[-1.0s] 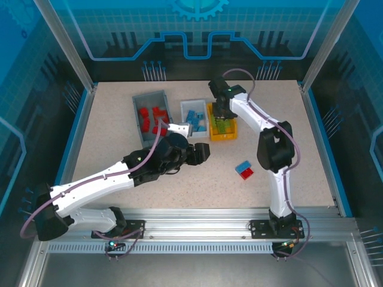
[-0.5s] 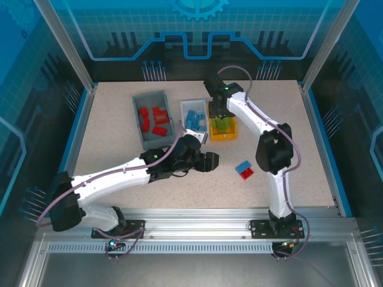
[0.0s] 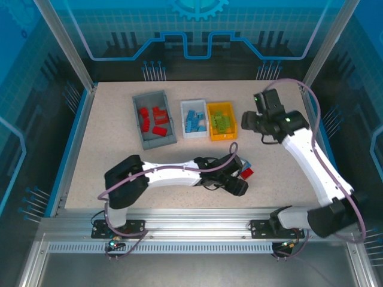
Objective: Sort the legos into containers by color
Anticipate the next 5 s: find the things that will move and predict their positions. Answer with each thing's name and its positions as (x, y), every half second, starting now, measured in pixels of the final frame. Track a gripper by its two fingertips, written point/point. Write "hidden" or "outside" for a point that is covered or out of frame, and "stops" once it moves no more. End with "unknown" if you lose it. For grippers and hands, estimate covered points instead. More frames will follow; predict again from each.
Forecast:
red lego brick: (247, 173) (248, 173) (250, 171) hidden hidden hidden hidden hidden hidden (159, 127) hidden
blue lego brick: (243, 167) hidden hidden hidden hidden hidden (250, 160) hidden hidden hidden (250, 160)
robot's left gripper: (230, 181)/(243, 188) (235, 180)/(248, 188) (241, 173)/(252, 182) (237, 168)/(249, 177) (241, 167)/(252, 177) (245, 168)/(251, 174) (229, 171)/(234, 175) (163, 127)/(170, 126) (152, 119)/(159, 118) (149, 120)/(161, 119) (180, 123)/(195, 124)
robot's right gripper: (247, 121)/(261, 123) (264, 138)/(278, 143) (264, 142)/(279, 147) (264, 143)/(278, 148) (265, 144)/(279, 148) (265, 144)/(279, 149) (256, 143)/(268, 146) (196, 153)/(208, 146) (180, 149)/(191, 142) (203, 137)/(217, 136) (248, 148)/(261, 157)

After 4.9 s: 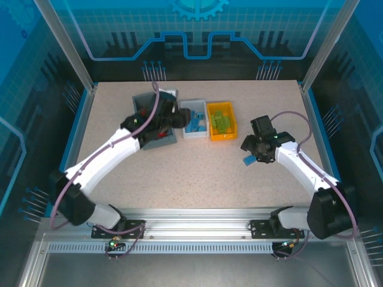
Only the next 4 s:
blue lego brick: (250, 160) (250, 160) (248, 158) (226, 144) (204, 130) (196, 125) stops
robot's left gripper: (171, 114)/(186, 114) (195, 154)/(207, 158) (184, 150)/(197, 153) (154, 138)/(171, 138) (151, 140)/(168, 140) (148, 141)/(165, 141) (118, 148)/(139, 138) (111, 153)/(132, 147) (115, 137)/(136, 133)
robot's right gripper: (247, 146)/(261, 154) (244, 155)/(254, 163) (245, 155)/(250, 158) (198, 113)/(203, 113) (187, 116)/(195, 115) (189, 113)/(200, 112) (231, 126)/(255, 125) (274, 148)/(296, 154) (261, 134)/(282, 137)

